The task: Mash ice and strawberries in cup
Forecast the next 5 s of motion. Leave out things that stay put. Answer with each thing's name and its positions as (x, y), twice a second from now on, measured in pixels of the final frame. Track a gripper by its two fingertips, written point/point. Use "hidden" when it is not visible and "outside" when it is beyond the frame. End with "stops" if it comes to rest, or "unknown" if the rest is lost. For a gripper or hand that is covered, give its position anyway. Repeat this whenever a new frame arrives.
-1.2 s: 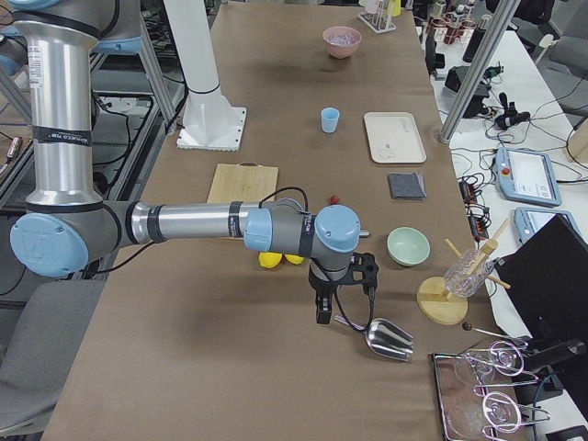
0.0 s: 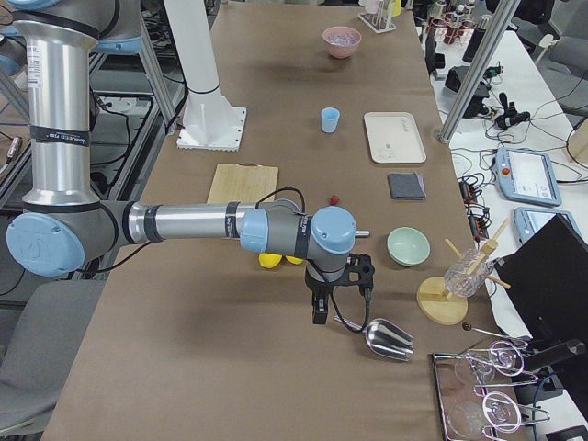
robot's left gripper: outside/(337, 2) outside/(335, 3) outside/(341, 0) (348, 2)/(343, 8) (351, 17)/(346, 24) (351, 30)/(346, 37) (352, 37)/(349, 42) (350, 39)/(347, 45) stops

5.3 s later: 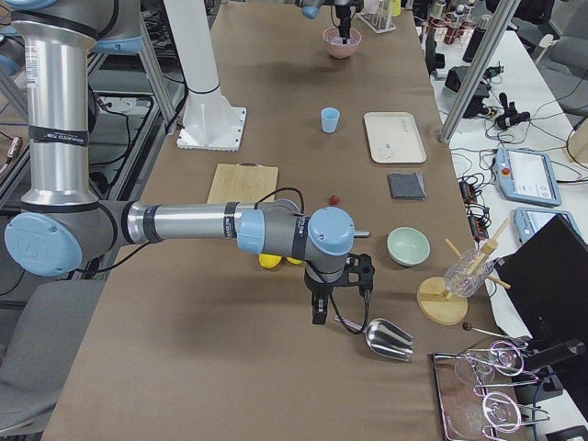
clear ice cube: (345, 41) (345, 42) (345, 42) (345, 42) (348, 37) (353, 27) (361, 19) (354, 55) (347, 85) (338, 96) (328, 107)
robot's left gripper: (348, 44)/(345, 48) (348, 44)/(345, 49) (348, 45)/(345, 49) (347, 46)/(346, 49) (348, 45)/(346, 47) (353, 28)/(352, 29) (366, 18)/(365, 19) (366, 52)/(365, 52) (347, 89)/(346, 90) (335, 104)/(334, 105) (329, 110)/(328, 111)

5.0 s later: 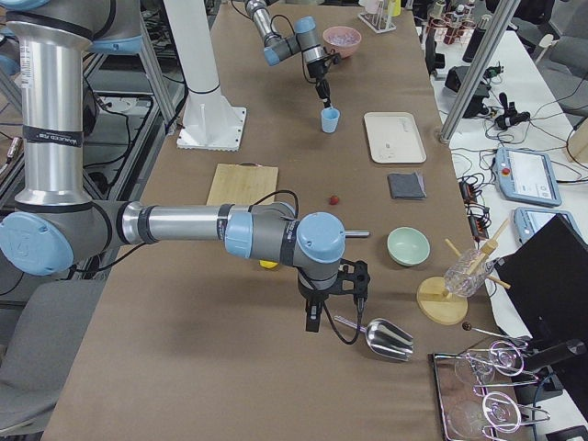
robot's left gripper: (329, 110)/(328, 111) (331, 112)/(330, 114) (334, 105)/(331, 109) (342, 67)/(340, 73) (349, 30)/(345, 38) (341, 20)/(336, 29) (341, 17)/(338, 26) (342, 23)/(342, 32) (342, 31)/(343, 39) (341, 35)/(342, 44) (339, 39)/(340, 46)
robot's right gripper: (316, 288)/(313, 323) (315, 288)/(313, 323) (317, 288)/(314, 323) (319, 286)/(317, 321) (318, 284)/(317, 319) (318, 281)/(317, 316) (319, 281)/(318, 316) (319, 280)/(318, 315) stops

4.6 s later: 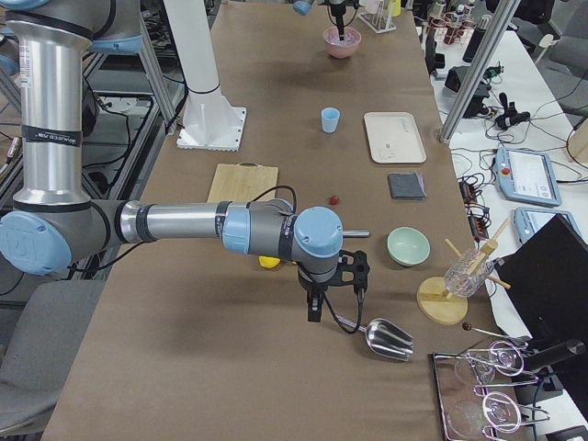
clear ice cube: (336, 42) (336, 42) (336, 42) (336, 42) (335, 43) (334, 43) (336, 40) (338, 36) (353, 28) (350, 48) (338, 82)
robot's left gripper: (341, 36)/(342, 44) (339, 40)/(340, 47) (337, 44)/(338, 50) (336, 44)/(337, 49) (335, 44)/(336, 49) (335, 45)/(335, 49) (336, 45)/(335, 48) (338, 37)/(338, 39) (350, 25)/(350, 28) (361, 49)/(361, 51) (342, 90)/(341, 91)

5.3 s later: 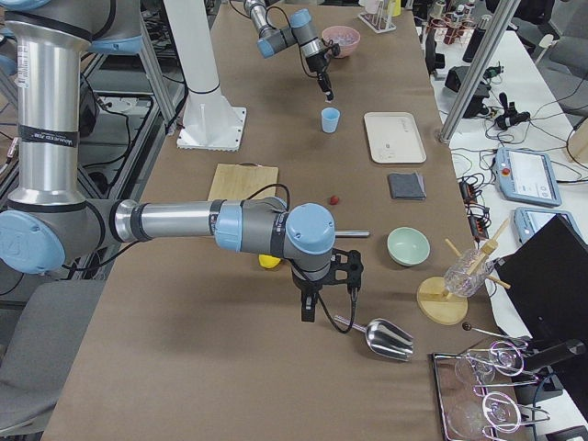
robot's left gripper: (333, 101)/(332, 103) (334, 108)/(334, 110) (336, 112)/(336, 114) (339, 98)/(338, 104) (350, 59)/(352, 67) (349, 24)/(355, 33) (341, 15)/(352, 21) (341, 23)/(355, 26) (338, 27)/(351, 30) (337, 31)/(351, 35) (341, 37)/(355, 41)

